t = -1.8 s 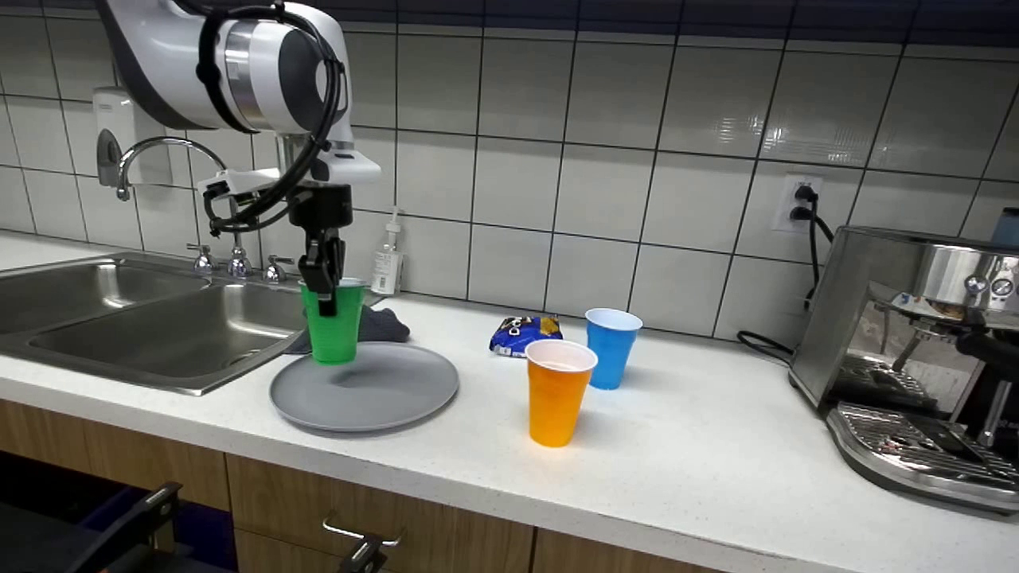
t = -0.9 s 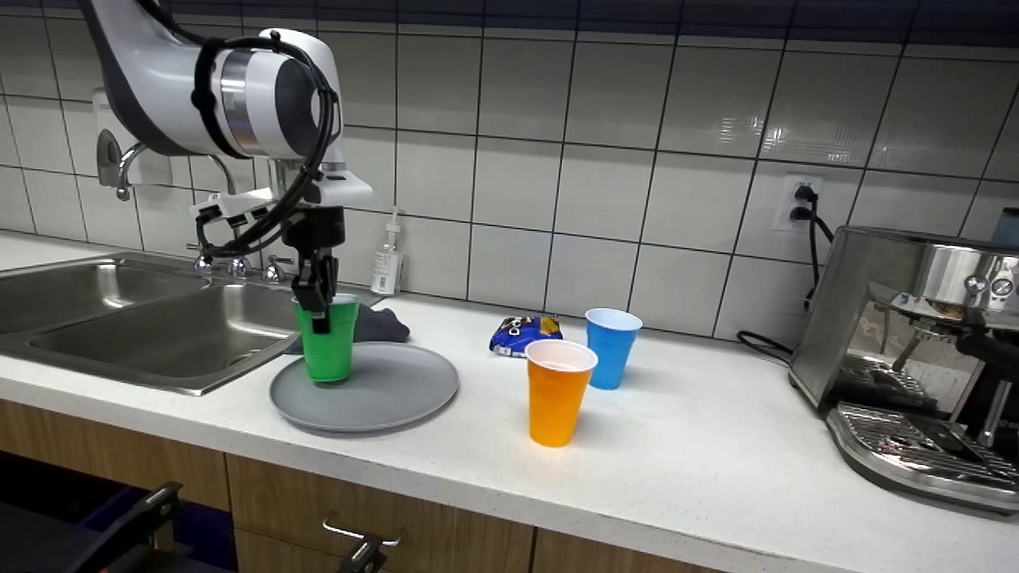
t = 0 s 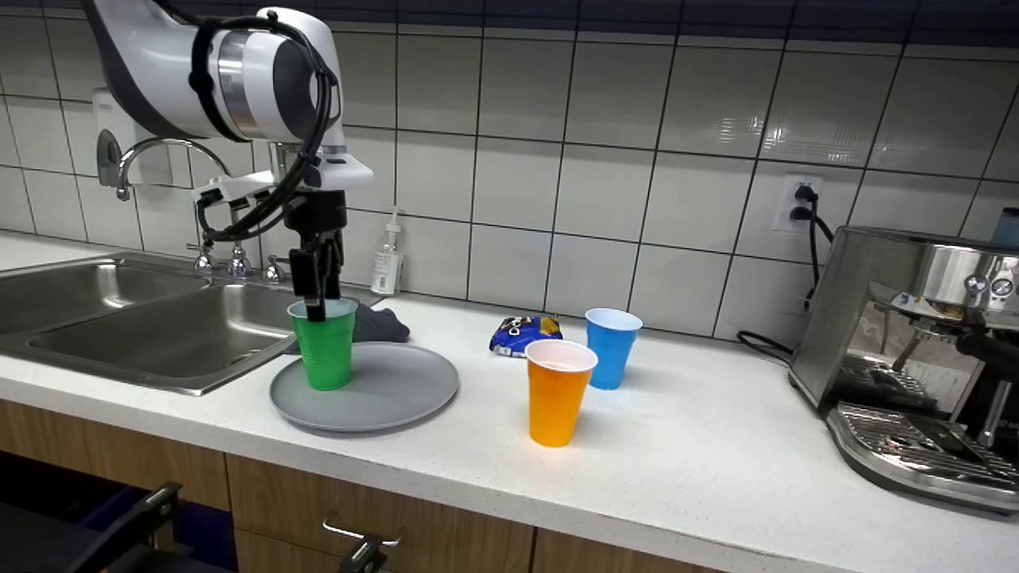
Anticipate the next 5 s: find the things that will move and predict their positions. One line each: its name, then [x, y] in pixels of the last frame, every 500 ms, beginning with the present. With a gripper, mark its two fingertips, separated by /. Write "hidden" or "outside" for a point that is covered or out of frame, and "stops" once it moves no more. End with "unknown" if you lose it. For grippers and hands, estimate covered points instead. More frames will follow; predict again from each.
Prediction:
gripper: [320, 319]/[331, 298] [337, 292]/[350, 268] [378, 279]/[391, 256] [414, 275]/[430, 252] [444, 274]/[461, 253] [467, 280]/[475, 261] [502, 300]/[492, 281] [529, 310]/[502, 292] [553, 314]/[518, 297] [554, 315]/[518, 298] [551, 322]/[511, 305]

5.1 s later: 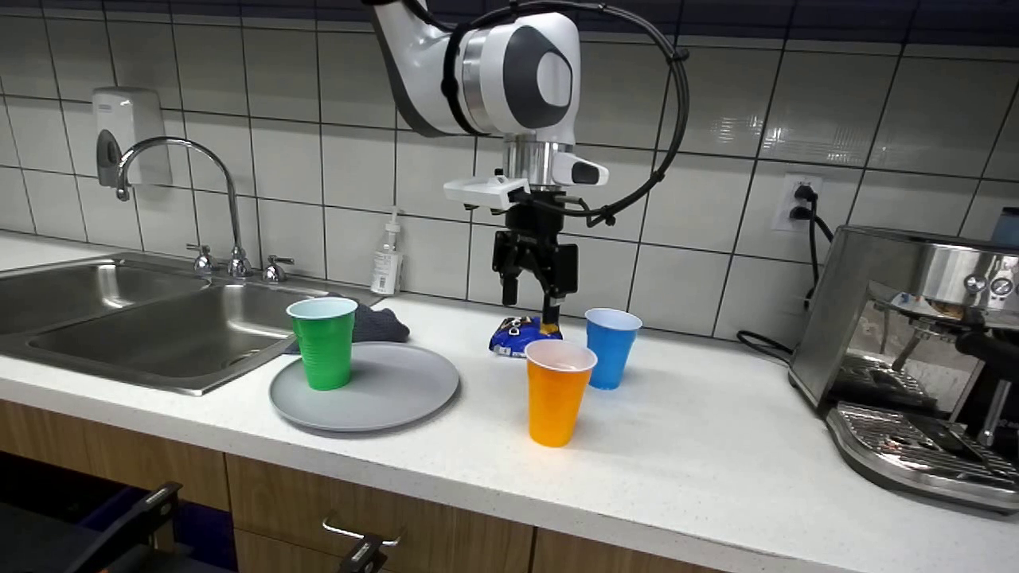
orange plastic cup: [557, 392] [557, 392] [557, 392] [557, 392] [556, 389] [553, 378] [550, 368] [533, 362] [489, 362] [451, 362] [424, 360]
gripper: [551, 323]/[510, 307] [548, 336]/[503, 319] [549, 349]/[505, 331] [551, 361]/[509, 342] [540, 364]/[521, 355] [535, 359]/[533, 358] [538, 342]/[535, 342] [523, 331]/[521, 330] [484, 330]/[482, 330] [441, 330]/[440, 329] [413, 328]/[412, 327]

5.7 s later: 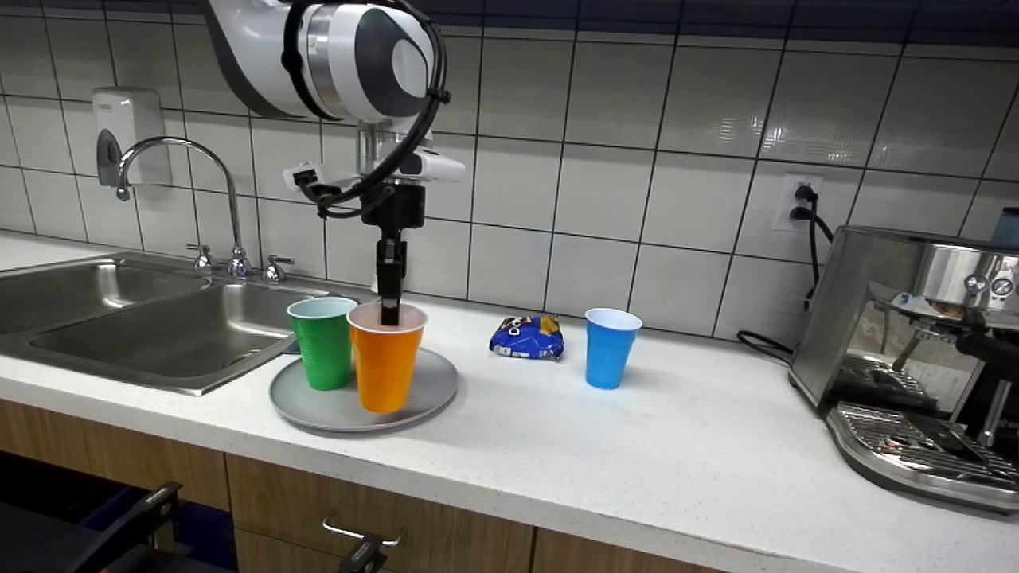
gripper: [391, 324]/[391, 323] [383, 331]/[383, 330] [383, 339]/[384, 338] [385, 340]/[387, 337] [384, 343]/[390, 330] [389, 328]/[397, 313] [410, 307]/[417, 291] [446, 294]/[452, 278] [485, 294]/[485, 278] [524, 294]/[511, 277] [577, 283]/[554, 268]

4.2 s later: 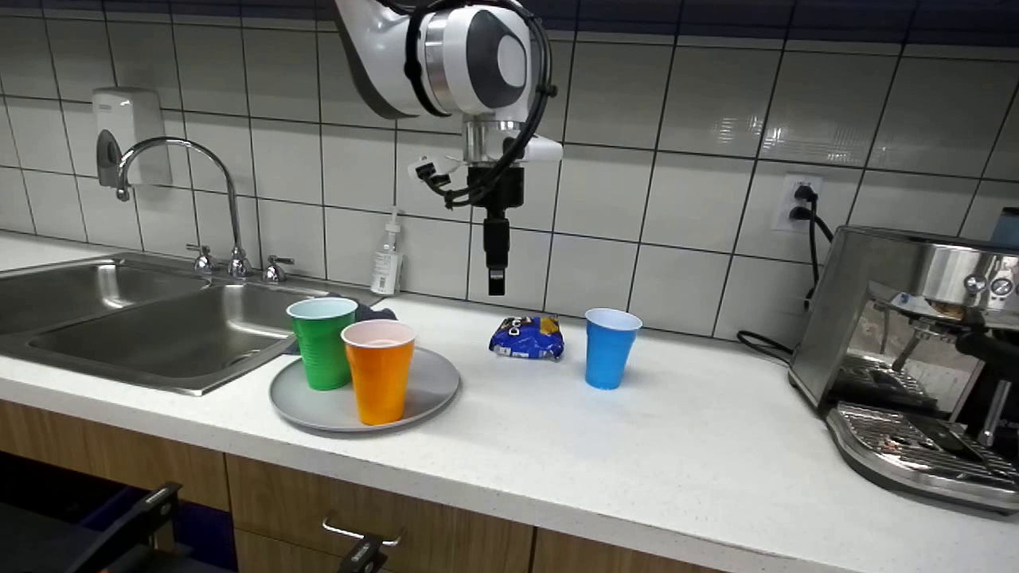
gripper: [499, 295]/[495, 278] [552, 286]/[534, 270] [580, 292]/[556, 276] [581, 296]/[556, 281] [581, 296]/[556, 281] [579, 298]/[555, 282] [584, 295]/[559, 280] [587, 297]/[563, 283] [596, 300]/[573, 286] [605, 311]/[582, 298] [609, 320]/[586, 307]

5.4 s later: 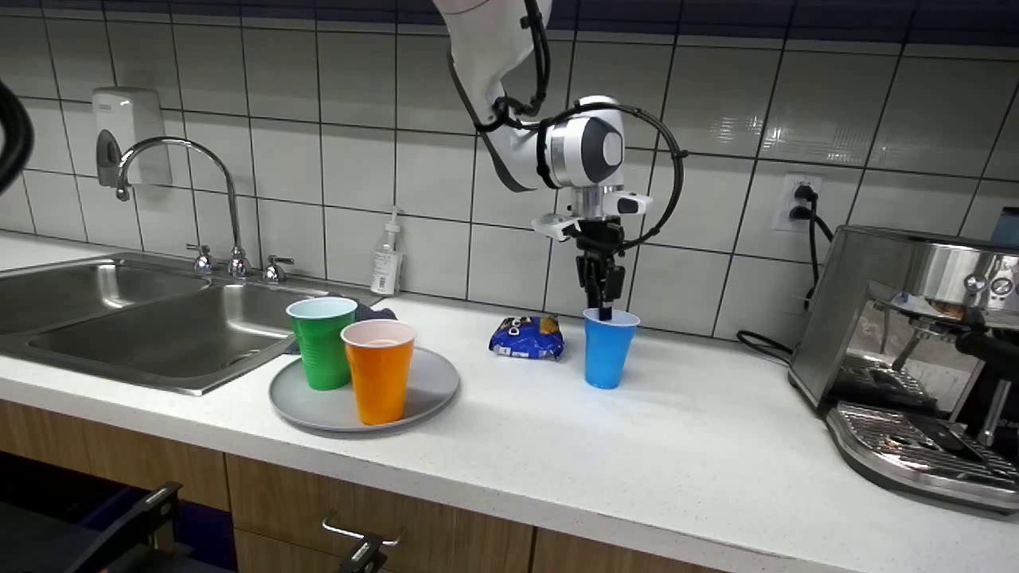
blue plastic cup: [608, 347] [611, 344] [615, 341] [619, 325] [611, 312] [589, 311] [560, 312] [535, 312] [515, 310] [494, 310] [470, 309]
gripper: [607, 321]/[594, 314] [607, 316]/[606, 316] [611, 312]/[610, 312] [614, 297]/[612, 297] [605, 284]/[604, 284] [585, 280]/[583, 279] [559, 281]/[557, 281] [530, 283]/[528, 282] [510, 276]/[509, 276] [492, 278]/[490, 277] [468, 277]/[466, 276]

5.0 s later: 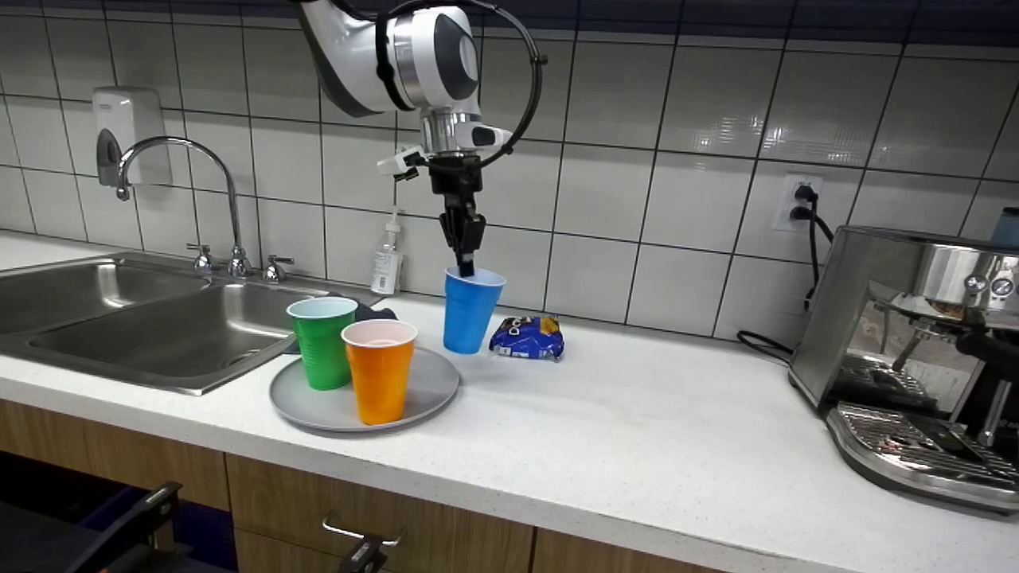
blue plastic cup: [470, 309] [448, 307] [432, 314] [418, 324] [415, 330] [414, 334] stops
gripper: [468, 277]/[466, 276] [447, 275]/[446, 275] [434, 281]/[434, 281] [422, 293]/[421, 292] [417, 301]/[417, 300] [417, 305]/[416, 304] [417, 303]/[415, 297] [420, 287]/[416, 278] [431, 267]/[422, 257] [447, 267]/[429, 254] [452, 262]/[421, 247]

